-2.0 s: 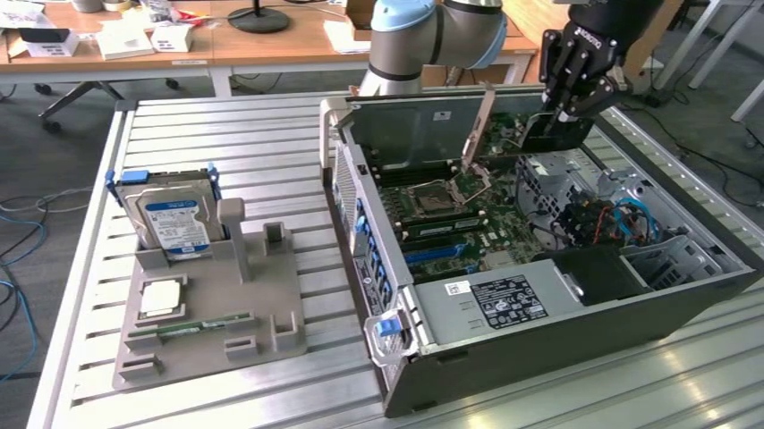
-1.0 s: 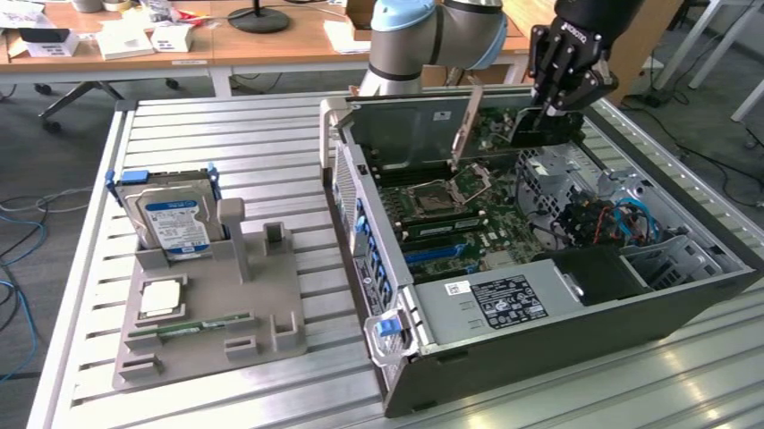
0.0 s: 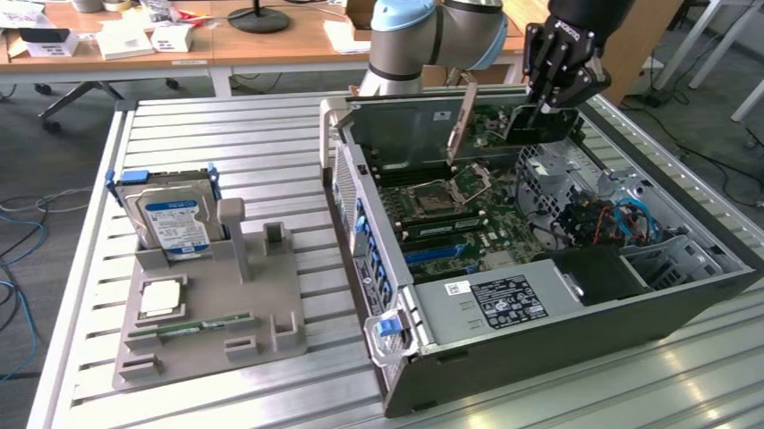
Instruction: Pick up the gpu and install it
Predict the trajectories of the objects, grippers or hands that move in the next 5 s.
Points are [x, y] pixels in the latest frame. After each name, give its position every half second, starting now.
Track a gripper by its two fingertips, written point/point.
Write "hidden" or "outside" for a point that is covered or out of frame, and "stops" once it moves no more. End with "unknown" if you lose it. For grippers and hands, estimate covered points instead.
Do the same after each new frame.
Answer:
graphics card with metal bracket: [510, 125] [509, 124] [506, 124] [503, 124] [500, 125] [498, 126] stops

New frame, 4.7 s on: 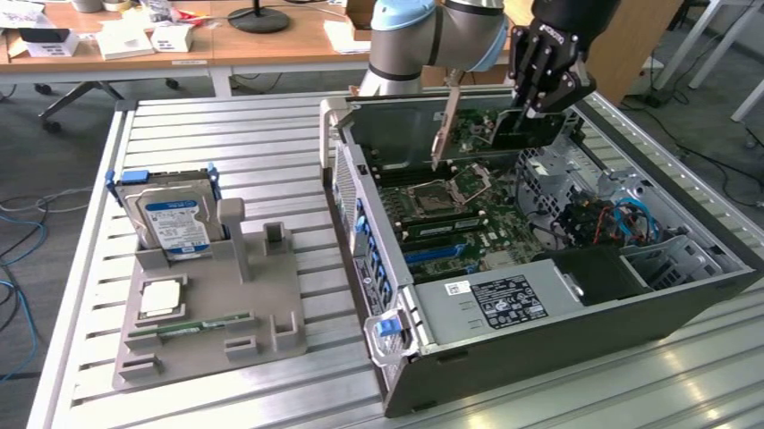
graphics card with metal bracket: [497, 130] [495, 132] [494, 135] [492, 138] [490, 141] [488, 144] [487, 145] [486, 146] stops
gripper: [515, 119]/[521, 128] [515, 120]/[521, 129] [514, 123]/[520, 132] [512, 127]/[518, 136] [510, 131]/[516, 139] [508, 135]/[514, 143] [507, 135]/[513, 144] [507, 135]/[513, 144] [506, 135]/[512, 144] stops

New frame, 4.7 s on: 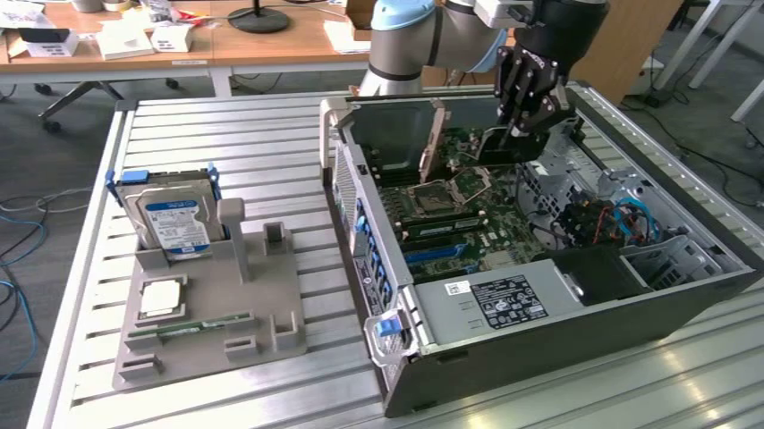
graphics card with metal bracket: [482, 148] [480, 149] [479, 150] [477, 152] [475, 154] [473, 159] [472, 164] [470, 169] [468, 174] [466, 178] [464, 183]
gripper: [501, 136]/[507, 145] [501, 136]/[507, 145] [500, 136]/[506, 145] [496, 137]/[502, 146] [494, 143]/[500, 151] [492, 148]/[498, 157] [490, 154]/[495, 162] [488, 159]/[493, 168] [486, 164]/[491, 173] [484, 169]/[489, 178] [482, 174]/[487, 183]

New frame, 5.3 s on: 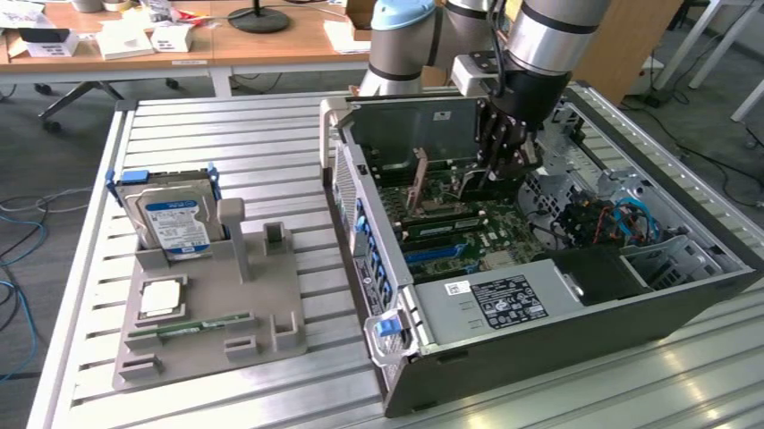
graphics card with metal bracket: [463, 186] [463, 186] [463, 186] [464, 187] [466, 189] [468, 193] [470, 197] [472, 199] stops
gripper: [482, 176]/[486, 185] [482, 177]/[486, 185] [482, 177]/[486, 185] [482, 178]/[487, 186] [484, 179]/[488, 188] [485, 182]/[490, 191] [487, 185]/[492, 194] [488, 187]/[494, 196] stops

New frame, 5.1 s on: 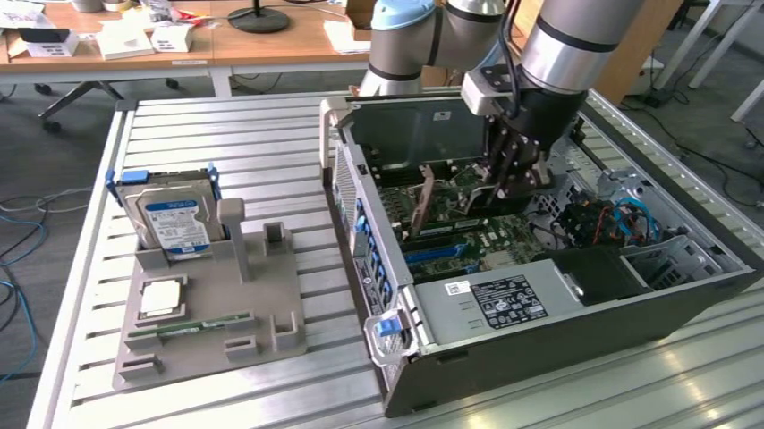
graphics card with metal bracket: [472, 204] [465, 205] [461, 206] [458, 207] [456, 209] [454, 210] [453, 212] [452, 215] [451, 217] stops
gripper: [489, 193]/[495, 202] [484, 194]/[489, 203] [480, 194]/[485, 204] [477, 195]/[482, 205] [474, 198]/[479, 208] [473, 200]/[478, 210] [473, 201]/[478, 210] [472, 204]/[477, 213] [470, 208]/[475, 217] stops

